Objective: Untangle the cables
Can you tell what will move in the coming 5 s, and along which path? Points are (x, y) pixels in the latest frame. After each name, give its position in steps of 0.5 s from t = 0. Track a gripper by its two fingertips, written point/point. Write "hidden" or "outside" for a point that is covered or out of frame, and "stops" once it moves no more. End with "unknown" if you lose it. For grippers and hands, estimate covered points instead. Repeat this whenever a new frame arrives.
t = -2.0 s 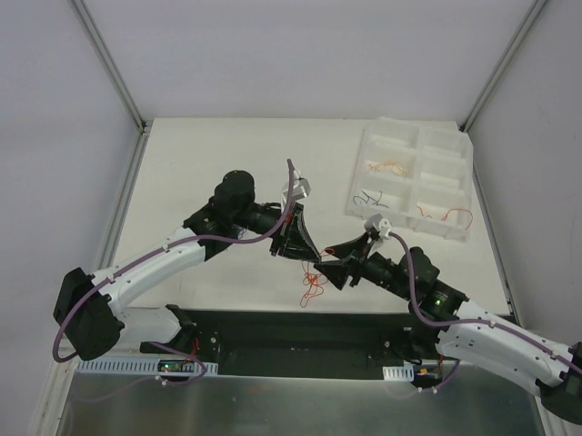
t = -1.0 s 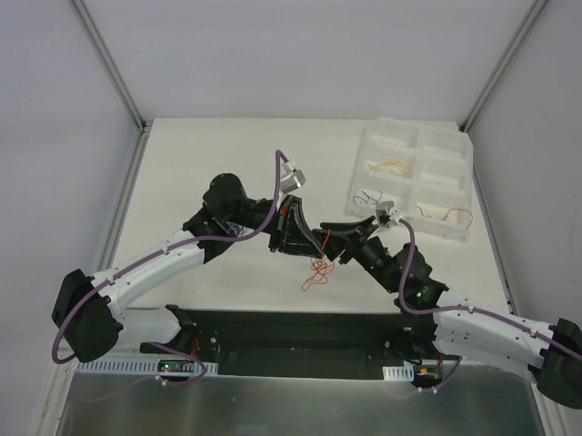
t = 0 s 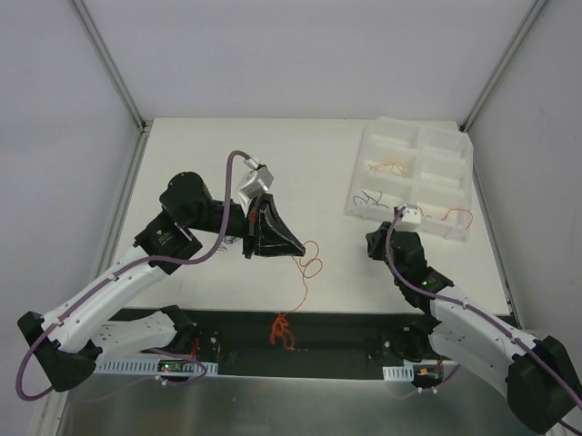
long red cable: (295, 302) (324, 253) (316, 267) (319, 269) (318, 270) (316, 270) (304, 240) (294, 230) (292, 236) (304, 242) (312, 247)
robot's left gripper: (306, 248)/(306, 249) (312, 240)/(312, 241) (297, 264)/(298, 264) (294, 269)/(295, 269) (294, 269)/(295, 270) (293, 268)/(293, 269) (238, 236)/(239, 237) (189, 231)/(190, 230) (196, 226)/(197, 226) (304, 242)/(307, 243) (277, 224)/(295, 229)
robot's right gripper: (367, 235)/(368, 235) (343, 247)/(359, 246) (338, 259)/(353, 259) (336, 244)/(344, 244) (333, 261)/(343, 260) (340, 257)/(340, 257) (369, 232)/(369, 232) (397, 226)/(397, 226) (397, 236)/(397, 236) (344, 254)/(344, 254) (339, 244)/(339, 244)

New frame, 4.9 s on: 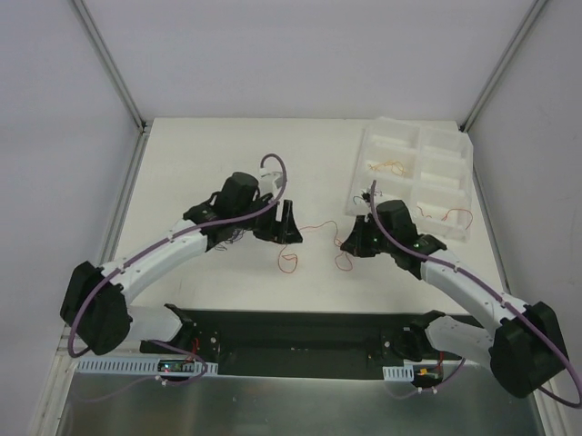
long red cable: (315, 247) (297, 249) (296, 254) (295, 257) (292, 258) (301, 250) (362, 200) (422, 166) (438, 166) (439, 187) (439, 197)
robot's left gripper: (285, 233)/(302, 238) (248, 183)/(270, 189) (231, 188)/(254, 197) (231, 187)/(254, 195) (230, 189)/(252, 197) (230, 189)/(252, 197) (231, 188)/(253, 197) (237, 191)/(259, 201) (242, 193)/(265, 205) (247, 199)/(272, 215) (247, 162)/(276, 178)
robot's right gripper: (341, 247)/(341, 247) (300, 239)/(301, 239) (286, 249)/(292, 247) (269, 254)/(289, 244) (278, 259)/(293, 249) (295, 251)/(295, 251) (378, 174)/(378, 174) (439, 140)/(439, 140) (444, 143)/(444, 143) (439, 169)/(439, 169) (446, 178)/(446, 178)

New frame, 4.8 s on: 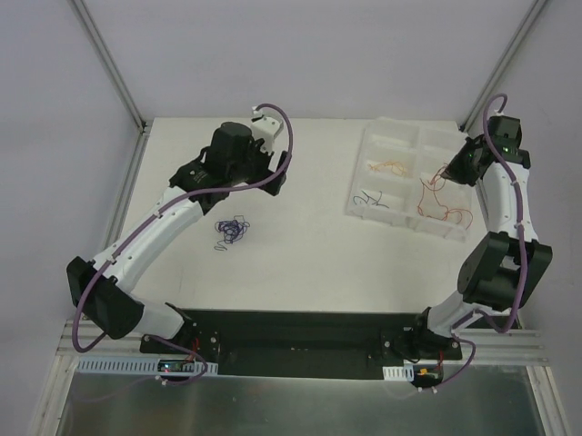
long red cable: (439, 194) (438, 204) (436, 209) (434, 209) (434, 209) hidden hidden (434, 209) stops
short purple cable: (233, 230) (233, 230) (233, 230) (233, 230) (234, 230) (270, 241) (297, 250) (298, 250) (298, 250) (300, 248) (330, 248)
long purple cable: (232, 231) (232, 231) (232, 231) (232, 231) (233, 231) (270, 242) (297, 251) (297, 251) (297, 250) (299, 248) (328, 245)
knotted purple cable: (230, 233) (230, 233) (230, 233) (230, 233) (231, 234) (267, 247) (294, 254) (294, 253) (294, 252) (296, 248) (296, 211)
robot's left gripper: (254, 161)/(284, 178) (235, 165)/(264, 178) (221, 167)/(252, 173) (211, 192)/(243, 193) (211, 232)/(238, 226) (272, 242)/(274, 242) (276, 244)/(290, 248) (279, 260)/(292, 261) (283, 269)/(284, 269) (286, 259)/(287, 259) (251, 173)/(252, 174)
robot's right gripper: (444, 175)/(444, 175) (438, 200)/(438, 200) (435, 212)/(436, 213) (433, 195)/(453, 206) (338, 201)/(360, 202) (327, 218)/(348, 215) (326, 238)/(343, 236) (316, 239)/(330, 242) (307, 242)/(317, 246) (305, 247)/(306, 248) (347, 241)/(347, 241)

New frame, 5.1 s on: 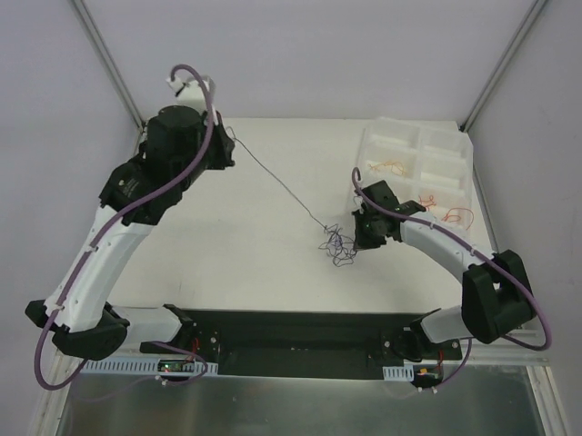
short purple cable: (341, 248) (344, 251) (348, 254) (326, 253) stops
long purple cable: (338, 244) (338, 246) (338, 247) (321, 250) (320, 250) (320, 250) (320, 250) (320, 250) (320, 250) (319, 249) (315, 243)
knotted purple cable: (296, 198) (284, 190) (272, 183) (275, 225) (276, 239) (280, 240) (279, 241) (278, 240) (278, 240) (279, 240) (266, 229)
robot's left gripper: (231, 142)/(232, 142) (177, 76)/(179, 76) (154, 78)/(156, 78) (237, 184)/(239, 184) (228, 245)/(230, 245) (237, 240)/(257, 240) (279, 235)/(293, 237) (295, 226)/(310, 233) (292, 242)/(302, 248) (294, 247)/(295, 247) (292, 231)/(293, 231)
robot's right gripper: (356, 248)/(356, 248) (381, 257)/(382, 257) (382, 258)/(396, 258) (355, 252)/(378, 254) (326, 216)/(347, 218) (311, 214)/(330, 214) (320, 246)/(338, 246) (321, 240)/(335, 245) (327, 242)/(341, 248) (322, 249)/(340, 256) (342, 257)/(342, 257)

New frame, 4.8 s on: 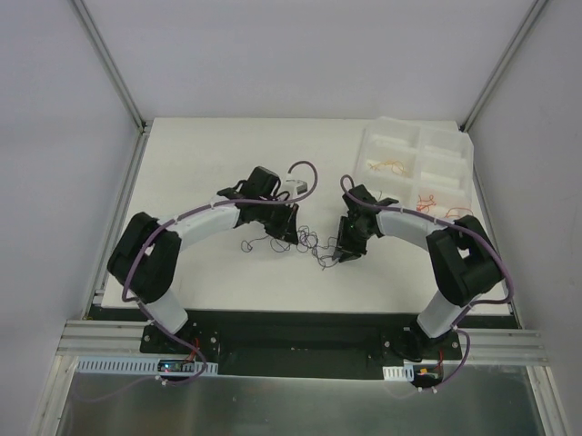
short purple cable: (323, 252) (332, 249) (351, 248) (368, 249) (365, 247) (361, 247) (360, 247) (369, 234) (393, 195) (417, 157) (444, 150)
long purple cable: (317, 247) (311, 234) (293, 214) (276, 194) (270, 206) (273, 234) (283, 252) (291, 256) stops
knotted purple cable: (279, 240) (240, 208) (191, 181) (147, 156) (131, 138) (173, 177) (224, 230) (245, 255) (248, 256) stops
robot's left gripper: (298, 241)/(299, 241) (236, 183)/(237, 183) (157, 117)/(159, 117) (61, 71)/(63, 70) (26, 58)/(28, 58) (139, 121)/(141, 121) (223, 197)/(224, 197) (255, 236)/(257, 236) (261, 238)/(262, 238) (268, 239)/(269, 239) (271, 240)/(272, 240)
robot's right gripper: (334, 258)/(340, 260) (372, 261)/(372, 261) (387, 262)/(387, 262) (394, 268)/(394, 268) (388, 263)/(389, 264) (360, 248)/(382, 253) (367, 248)/(385, 253) (370, 259)/(379, 261) (380, 214)/(380, 214) (447, 137)/(447, 137) (488, 121)/(488, 121)

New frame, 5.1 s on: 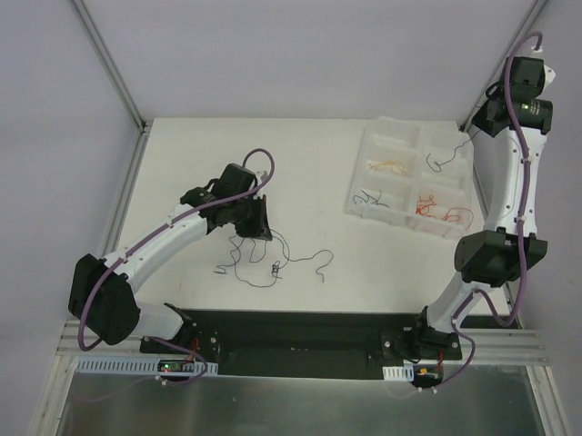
short purple cable: (452, 152) (446, 169) (434, 173) (438, 175) stops
long purple cable: (293, 260) (289, 261) (289, 261) (287, 260) (287, 260) (288, 257) (294, 250) (308, 242) (327, 232) (350, 214) (389, 151)
knotted purple cable: (251, 257) (255, 250) (254, 249) (252, 248) (250, 248) (253, 239) (248, 235) (231, 237) (211, 238) (223, 238) (231, 252)
robot's left gripper: (271, 237)/(272, 237) (275, 230)/(276, 231) (273, 230)/(274, 230) (270, 229)/(271, 229) (264, 230)/(265, 230) (264, 209)/(265, 209) (262, 195)/(263, 195) (250, 190)/(251, 190) (206, 207)/(208, 206) (224, 215)/(225, 214) (237, 229)/(238, 228)
robot's right gripper: (486, 126)/(486, 126) (468, 152)/(468, 152) (439, 176)/(440, 176) (437, 172)/(454, 183) (321, 235)/(341, 232) (286, 249)/(297, 242) (280, 245)/(288, 238) (298, 225)/(298, 225) (380, 221)/(380, 221) (399, 183)/(399, 183) (460, 83)/(460, 83)

